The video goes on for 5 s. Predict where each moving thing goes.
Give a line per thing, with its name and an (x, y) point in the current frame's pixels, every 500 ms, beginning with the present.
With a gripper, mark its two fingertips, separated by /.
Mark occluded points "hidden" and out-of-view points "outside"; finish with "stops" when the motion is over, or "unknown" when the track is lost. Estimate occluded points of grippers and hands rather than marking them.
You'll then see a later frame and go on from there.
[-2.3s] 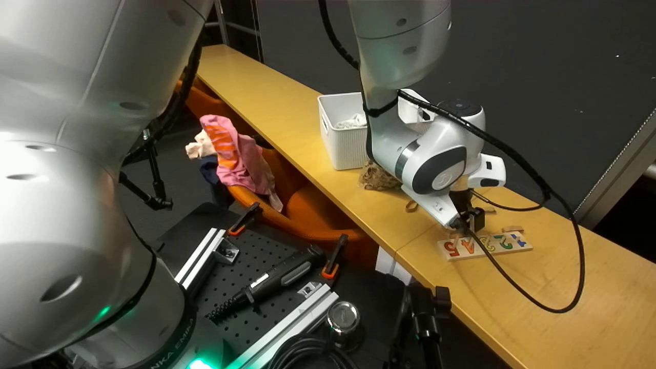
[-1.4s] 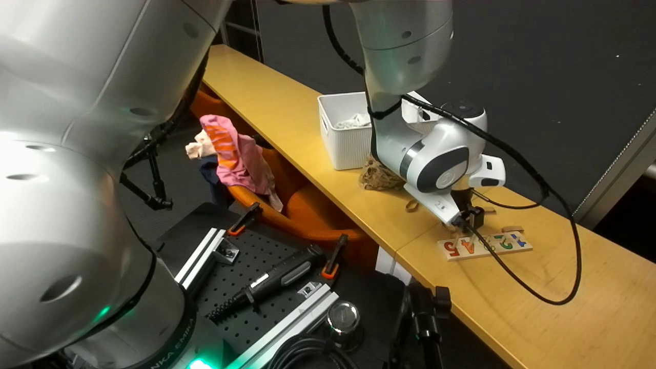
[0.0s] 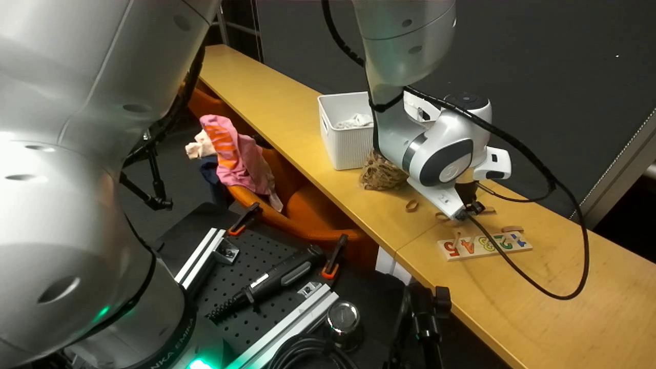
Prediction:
tan rubber band: (444, 216) (449, 190) (446, 159) (424, 128) (403, 109) (388, 110) (393, 120) (396, 125) (395, 130) (394, 135) (394, 137)
tan rubber band: (458, 218) (464, 190) (460, 159) (437, 128) (415, 110) (400, 109) (405, 120) (407, 127) (406, 133) (404, 139) hidden
gripper: (458, 216)/(457, 215) (464, 188)/(463, 188) (464, 154)/(463, 153) (438, 122)/(437, 122) (420, 97)/(419, 96) (400, 105)/(399, 105) (412, 115)/(411, 114) (416, 120)/(409, 116) (423, 120)/(402, 109) (438, 128)/(414, 112) (457, 168)/(434, 146)

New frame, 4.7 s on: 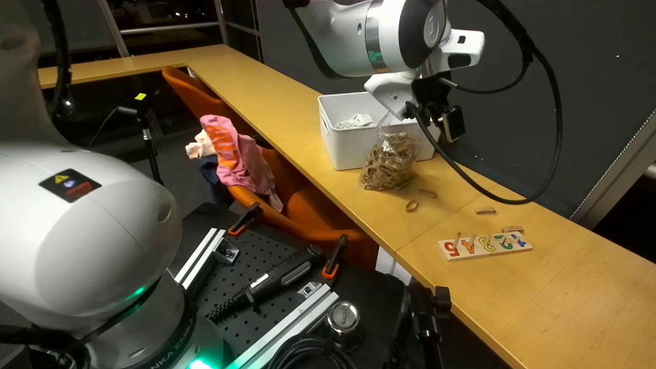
tan rubber band: (412, 206) (412, 206) (412, 206) (412, 206) (412, 205) (411, 204) (413, 201) (420, 193) (422, 192) (421, 197) (424, 200)
gripper: (451, 146)/(427, 127) (455, 185)/(432, 162) (447, 210)/(426, 188) (435, 217)/(416, 197) (430, 220)/(411, 201) (425, 215)/(411, 202) (421, 206)/(419, 204) (426, 198)/(426, 198) (434, 189)/(432, 188) (435, 196)/(425, 186) (436, 202)/(425, 191)

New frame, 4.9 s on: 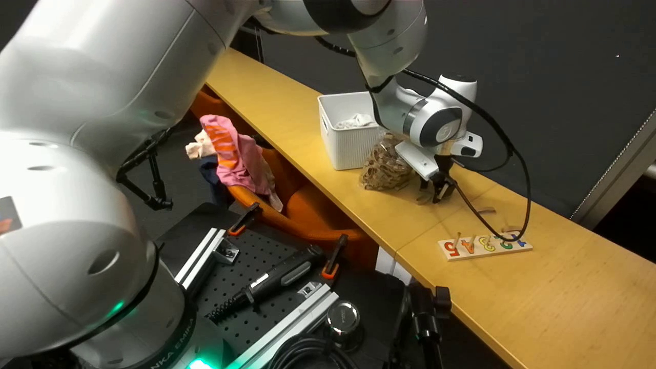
tan rubber band: (424, 200) (424, 200) (424, 200) (424, 200) (424, 200) (424, 200) (424, 200) (426, 199) (432, 196) (444, 161) (444, 122)
tan rubber band: (428, 193) (428, 193) (428, 193) (428, 193) (428, 193) (428, 193) (429, 194) (431, 195) (437, 193) (450, 159) (450, 121)
gripper: (436, 201)/(424, 190) (434, 198)/(432, 196) (435, 197)/(434, 196) (438, 194)/(438, 194) (432, 199)/(431, 199) (429, 202)/(420, 191) (424, 205)/(417, 196) (421, 202)/(420, 201) (429, 199)/(428, 198) (444, 175)/(443, 174) (444, 126)/(443, 125)

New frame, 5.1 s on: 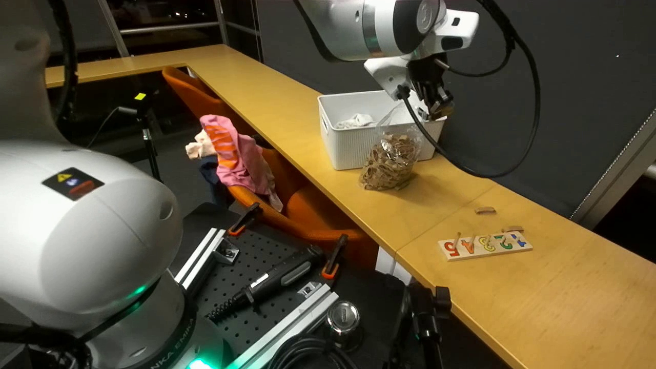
tan rubber band: (439, 111) (416, 117) (410, 123) (406, 127) (402, 142) stops
tan rubber band: (445, 110) (421, 117) (414, 123) (410, 131) (407, 148) stops
gripper: (437, 118)/(436, 117) (413, 124)/(412, 123) (407, 128)/(406, 127) (407, 121)/(404, 119) (416, 123)/(401, 113) (462, 145)/(442, 122) (503, 183)/(485, 156) (495, 205)/(480, 180) (492, 212)/(478, 188) (486, 215)/(475, 197) (484, 209)/(481, 205)

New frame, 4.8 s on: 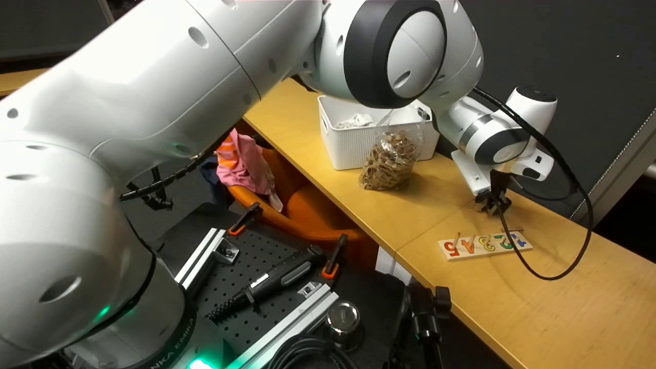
tan rubber band: (485, 209) (493, 214) (501, 218) (509, 223) (513, 227) (516, 232) (518, 235) (519, 237) (520, 238) (521, 237) (519, 217)
tan rubber band: (512, 229) (512, 229) (512, 229) (513, 229) (517, 234) (522, 238) (524, 240) (525, 241) (526, 242) (527, 240) (525, 219)
gripper: (485, 212)/(479, 202) (486, 209)/(485, 208) (500, 217)/(500, 217) (509, 222)/(509, 222) (511, 234)/(507, 225) (521, 237)/(509, 212) (523, 241)/(509, 213) (518, 246)/(505, 218) (515, 247)/(505, 225) (515, 244)/(512, 238) (515, 243)/(515, 242)

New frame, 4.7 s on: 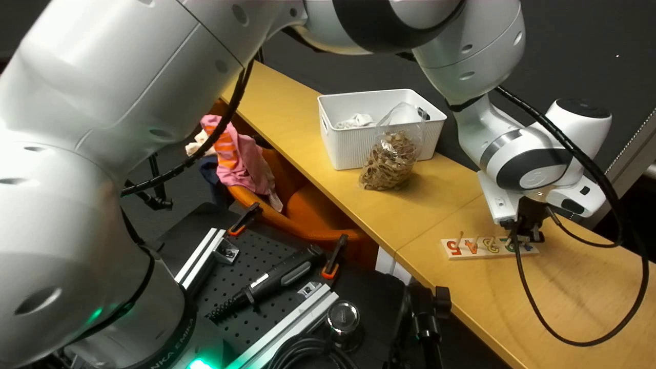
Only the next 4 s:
tan rubber band: (522, 237) (517, 207) (513, 178) (477, 146) (418, 114) (418, 113) (417, 113) (405, 120) (402, 130)
tan rubber band: (527, 239) (524, 210) (522, 181) (484, 149) (423, 116) (423, 115) (422, 115) (410, 122) (408, 130)
gripper: (514, 242)/(513, 240) (517, 242)/(516, 241) (523, 199)/(522, 198) (467, 141)/(466, 140) (412, 117)/(411, 116) (412, 107)/(412, 106) (412, 118)/(411, 117) (400, 123)/(399, 122) (403, 127)/(395, 118)

